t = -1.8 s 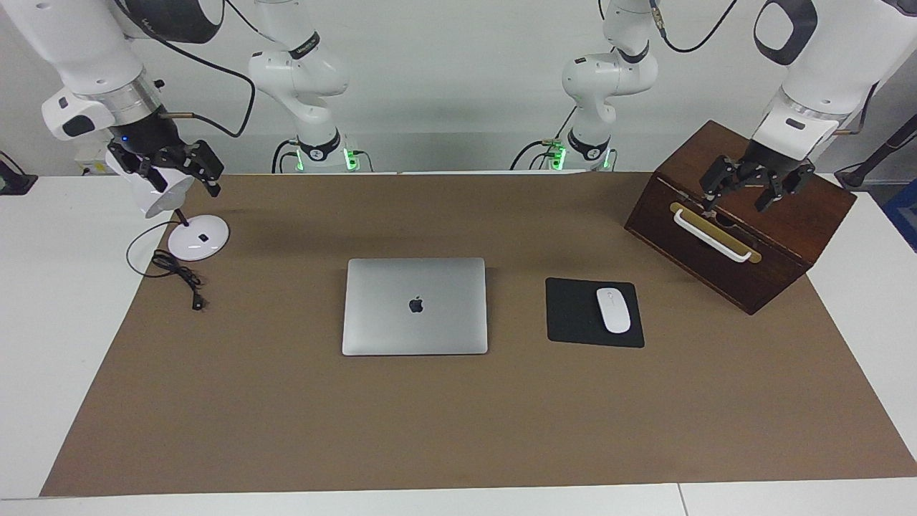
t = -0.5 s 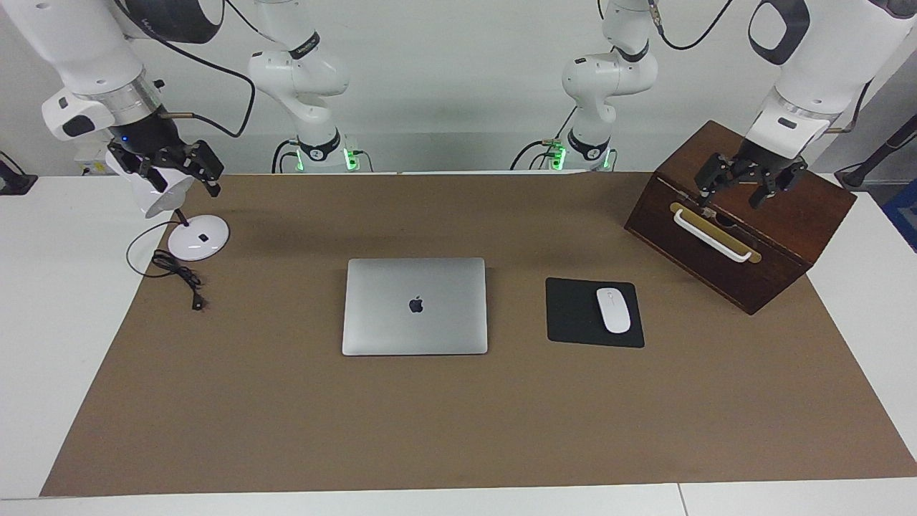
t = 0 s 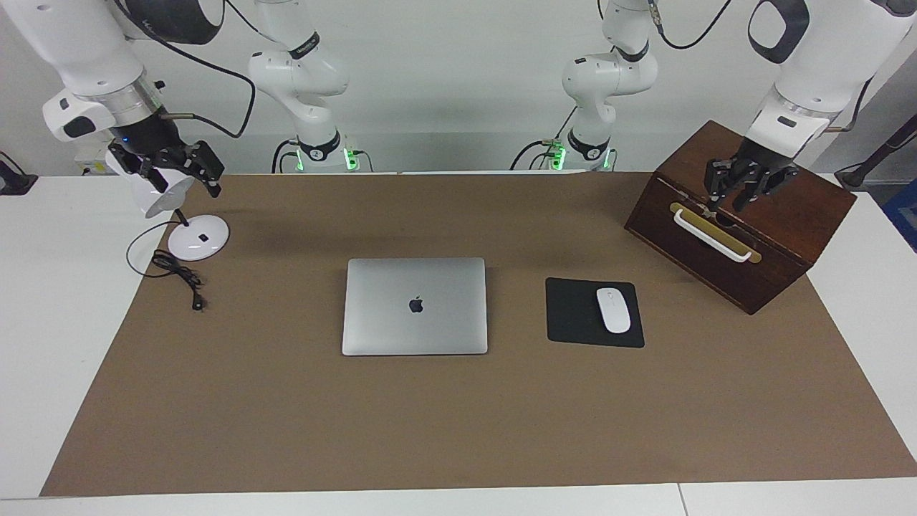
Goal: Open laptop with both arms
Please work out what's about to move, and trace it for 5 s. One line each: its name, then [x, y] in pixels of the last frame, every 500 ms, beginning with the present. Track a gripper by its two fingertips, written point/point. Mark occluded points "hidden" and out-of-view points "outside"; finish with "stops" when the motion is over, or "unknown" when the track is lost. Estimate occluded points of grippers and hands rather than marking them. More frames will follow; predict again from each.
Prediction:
robot's left gripper: [713, 206]/[738, 206] [724, 207]/[724, 207] [673, 233]/[674, 233] [607, 234]/[607, 234] [558, 226]/[559, 226] [525, 227]/[526, 227] [501, 232]/[501, 232] [486, 235]/[486, 235] [484, 246]/[484, 246] [482, 254]/[483, 254] [479, 260]/[480, 260]
robot's right gripper: [166, 189]/[215, 194] [169, 208]/[217, 211] [250, 225]/[287, 225] [351, 237]/[382, 230] [417, 247]/[443, 238] [427, 242]/[444, 239] [414, 243]/[426, 246] [414, 245]/[427, 249] [413, 250]/[427, 255] stops

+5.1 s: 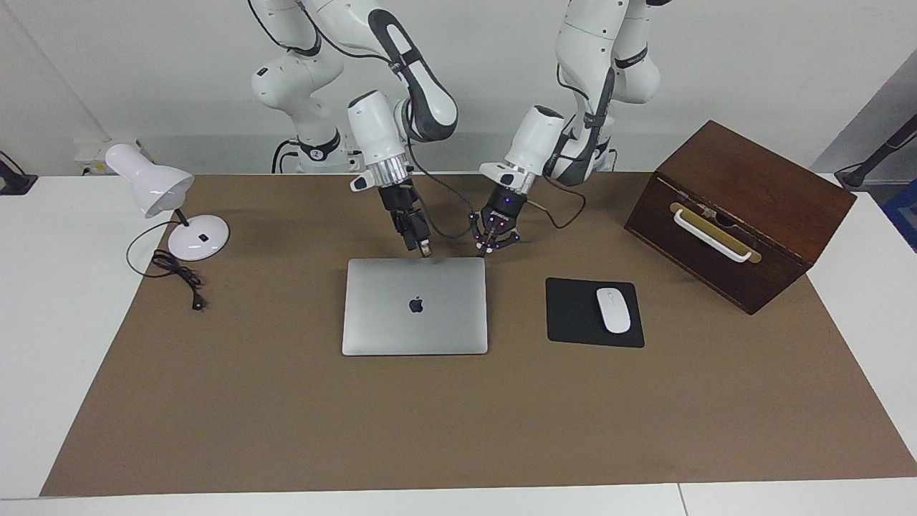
robot's left gripper: [479, 261]/[479, 261] [477, 269]/[477, 269] [478, 274]/[479, 274] [477, 280]/[478, 280] stops

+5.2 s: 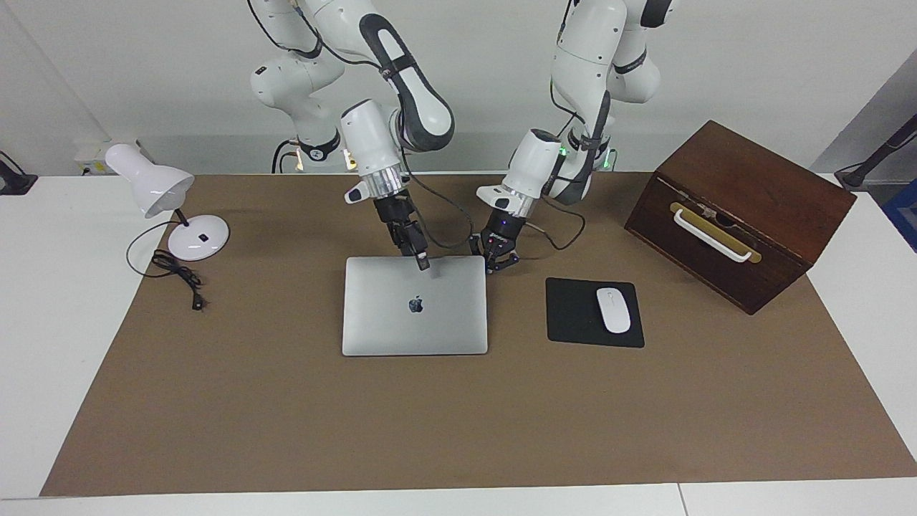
robot's right gripper: [411, 264]/[425, 269] [416, 266]/[430, 272] [414, 274]/[431, 278] [414, 278]/[434, 280] [419, 276]/[439, 279] [422, 274]/[444, 275] [412, 270]/[440, 272] [406, 269]/[435, 272] [397, 270]/[428, 273] [389, 272]/[420, 276] [379, 273]/[412, 277]

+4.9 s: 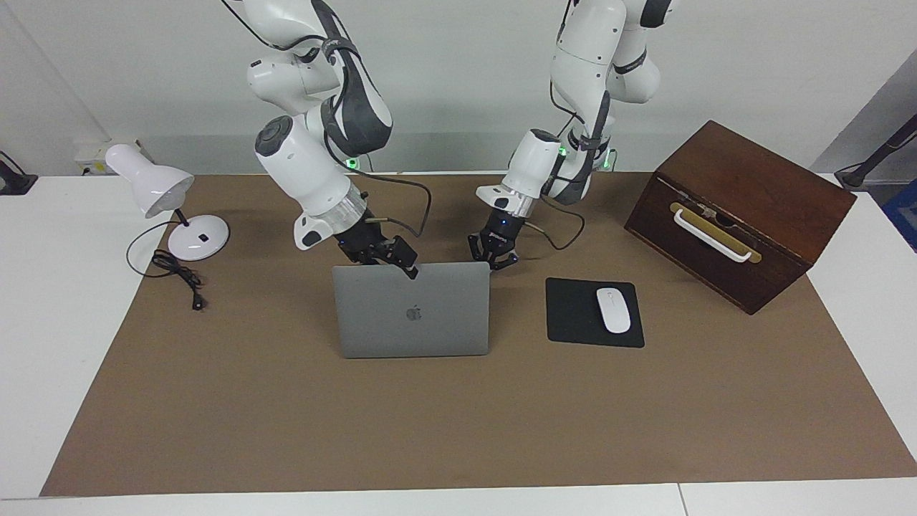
robot's left gripper: [479, 281]/[479, 281] [479, 281]/[479, 281] [479, 281]/[479, 281] [478, 281]/[479, 281] [478, 281]/[479, 281] [478, 281]/[479, 281] [478, 281]/[479, 281] [478, 281]/[479, 281] [478, 281]/[478, 281] [469, 280]/[469, 280] [489, 263]/[490, 264]
robot's right gripper: [380, 273]/[413, 277] [369, 277]/[403, 281] [366, 281]/[401, 285] [355, 285]/[393, 289] [343, 291]/[383, 296] [336, 296]/[376, 300] [333, 299]/[373, 304] [328, 300]/[369, 305] [266, 277]/[313, 277] [204, 243]/[256, 241] [182, 244]/[237, 240]

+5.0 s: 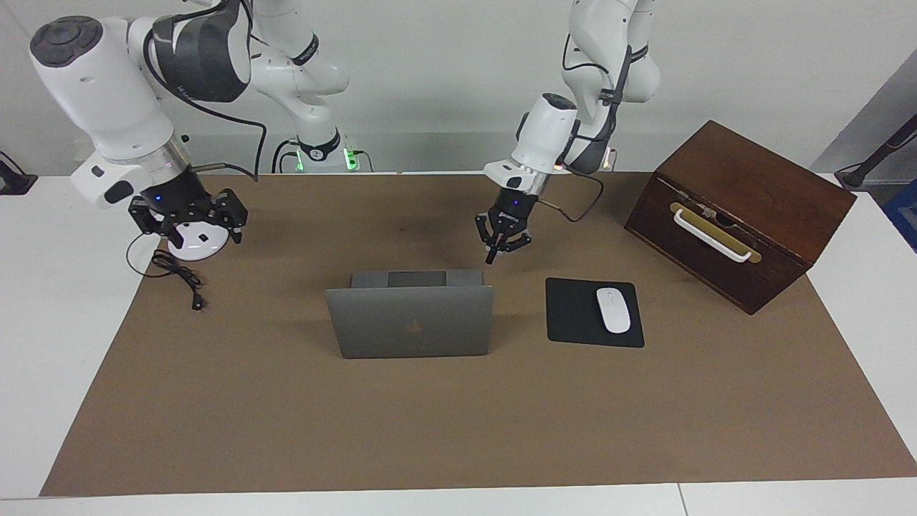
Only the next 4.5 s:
robot's left gripper: [489, 264]/[489, 264] [517, 246]/[517, 246] [568, 221]/[568, 221] [626, 201]/[646, 204] [669, 188]/[714, 189] [711, 180]/[758, 179] [706, 188]/[752, 188] stops
robot's right gripper: [183, 244]/[237, 240] [168, 235]/[224, 231] [172, 179]/[227, 178] [176, 180]/[229, 178] [178, 182]/[231, 181] [173, 185]/[226, 184] [166, 187]/[218, 187] stops

